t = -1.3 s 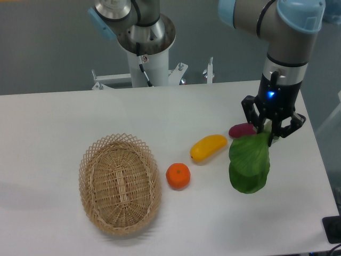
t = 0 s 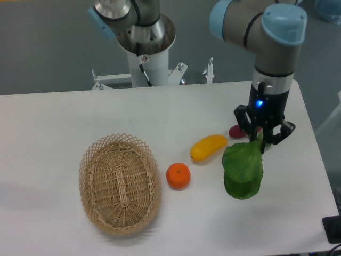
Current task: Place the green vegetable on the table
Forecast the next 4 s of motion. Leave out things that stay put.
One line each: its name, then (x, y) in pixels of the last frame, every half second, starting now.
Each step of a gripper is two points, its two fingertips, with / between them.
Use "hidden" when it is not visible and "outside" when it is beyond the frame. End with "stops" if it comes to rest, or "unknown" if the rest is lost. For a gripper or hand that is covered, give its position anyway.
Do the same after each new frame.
green bok choy: (244, 168) (238, 198) (232, 222) (228, 222) stops
gripper: (263, 150)/(251, 145) (258, 182)/(247, 176) (253, 208)/(244, 202) (248, 207)/(238, 201) (252, 211)/(227, 194) (277, 218)/(247, 202) (292, 184)/(254, 170) (328, 126)/(290, 111) (338, 101)/(304, 84)

